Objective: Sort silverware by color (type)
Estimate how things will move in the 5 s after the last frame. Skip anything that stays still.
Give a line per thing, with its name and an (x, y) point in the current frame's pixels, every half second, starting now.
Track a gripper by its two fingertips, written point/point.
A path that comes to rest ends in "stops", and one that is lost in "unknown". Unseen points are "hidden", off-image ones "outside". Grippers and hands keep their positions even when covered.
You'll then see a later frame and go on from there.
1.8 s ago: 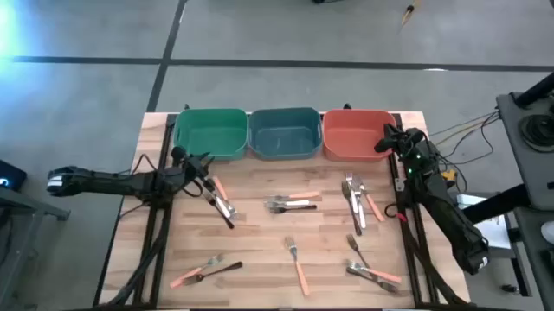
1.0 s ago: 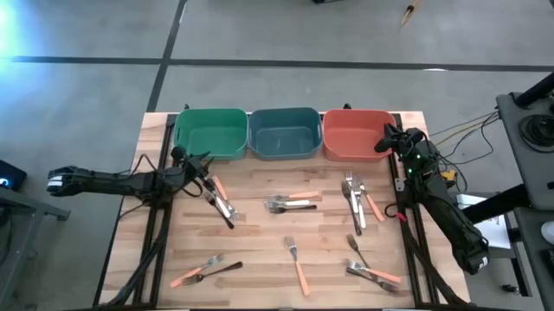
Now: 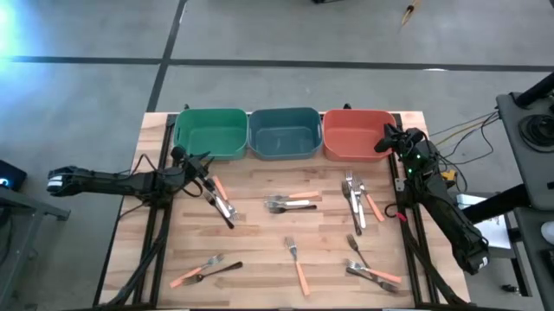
robot's right gripper: (384, 126)/(386, 126) (384, 126)/(386, 126) (384, 126)/(386, 126) (384, 126)/(386, 126) (384, 125)/(385, 125) (381, 122)/(383, 122) (388, 140)/(390, 140) (384, 149)/(387, 150) (369, 141)/(371, 141) (362, 171)/(364, 170) (372, 196)/(375, 195)

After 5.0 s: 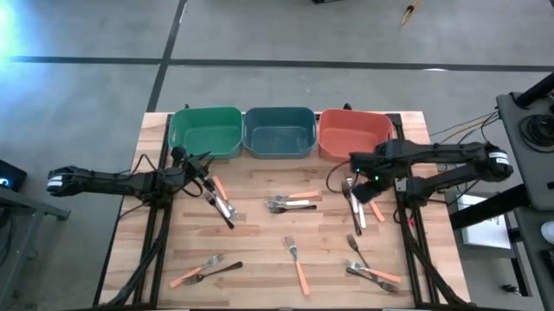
pink-handled fork: (370, 200) (370, 200) (370, 200) (370, 200) (370, 200) (371, 200) (370, 195) (365, 177) (360, 159) (356, 146) (352, 152)
robot's right gripper: (372, 196)/(375, 195) (376, 206)/(379, 203) (376, 208)/(381, 203) (376, 210)/(380, 205) (370, 211)/(374, 207) (372, 210)/(373, 208) (370, 204)/(370, 203) (361, 151)/(362, 150) (365, 136)/(367, 134) (357, 157)/(361, 153) (365, 189)/(368, 186)

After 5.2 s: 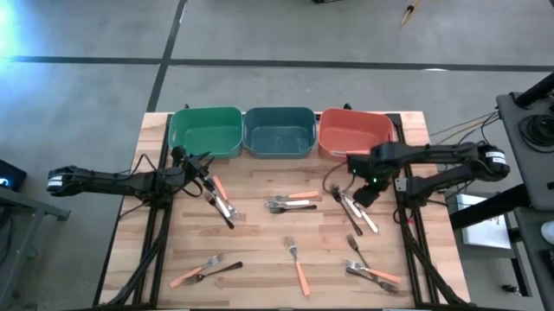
white-handled fork: (363, 213) (363, 213) (363, 213) (363, 213) (363, 213) (361, 212) (353, 203) (330, 180) (310, 160) hidden hidden
robot's right gripper: (371, 200)/(374, 196) (367, 212)/(370, 209) (367, 220)/(371, 218) (367, 222)/(370, 218) (366, 223)/(369, 220) (367, 222)/(368, 221) (361, 216)/(362, 215) (320, 188)/(321, 187) (303, 140)/(305, 139) (289, 125)/(290, 124) (290, 132)/(292, 128)

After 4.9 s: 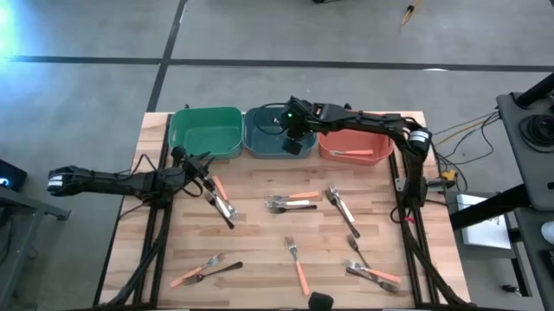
white-handled fork: (342, 204) (342, 204) (342, 204) (342, 204) (342, 204) (340, 204) (339, 204) (338, 202) (331, 189) (308, 160) (299, 151)
robot's right gripper: (289, 131)/(290, 128) (314, 140)/(317, 134) (345, 171)/(350, 167) (348, 198)/(353, 194) (344, 207)/(348, 202) (341, 207)/(345, 203) (336, 208)/(340, 204) (336, 207)/(337, 205) (333, 194)/(334, 193) (291, 147)/(292, 146) (282, 128)/(282, 127)

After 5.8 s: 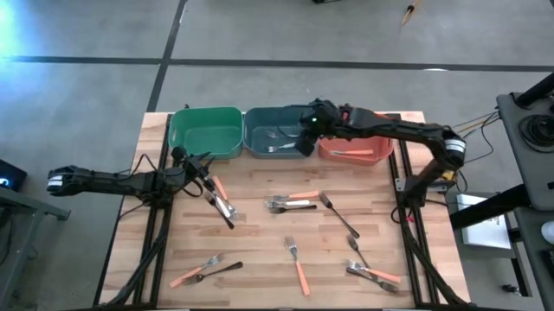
robot's left gripper: (211, 153)/(214, 157) (211, 153)/(214, 157) (212, 151)/(216, 153) (208, 145)/(210, 145) (215, 148)/(217, 148) (243, 159)/(245, 162) (274, 189)/(274, 194) (290, 192)/(291, 196) (291, 194)/(292, 198) (288, 203)/(288, 207) (288, 201)/(288, 205)
robot's right gripper: (302, 129)/(306, 124) (304, 129)/(308, 124) (305, 129)/(308, 125) (318, 126)/(321, 123) (325, 129)/(327, 126) (338, 143)/(341, 139) (355, 153)/(358, 149) (357, 157)/(360, 153) (361, 163)/(363, 159) (362, 166)/(364, 162) (363, 169)/(365, 165)

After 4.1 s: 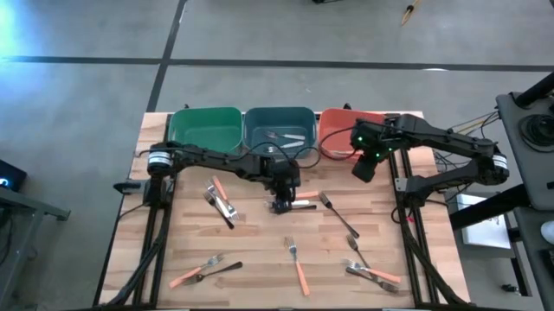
white-handled fork: (287, 203) (287, 203) (287, 203) (287, 203) (287, 203) (289, 206) (293, 205) (288, 179) (274, 143) (267, 129) (276, 134)
robot's left gripper: (291, 196)/(292, 200) (288, 199)/(288, 203) (287, 201)/(288, 205) (286, 200)/(287, 204) (287, 203)/(288, 207) (290, 207)/(290, 207) (295, 206)/(295, 206) (295, 183)/(295, 183) (275, 133)/(275, 133) (268, 128)/(269, 128) (270, 132)/(271, 136)
robot's right gripper: (361, 164)/(363, 160) (361, 166)/(363, 162) (362, 169)/(364, 164) (362, 168)/(364, 164) (361, 168)/(363, 164) (360, 168)/(363, 164) (360, 168)/(363, 164) (360, 167)/(362, 163) (356, 166)/(358, 162) (348, 163)/(351, 159) (348, 162)/(351, 159)

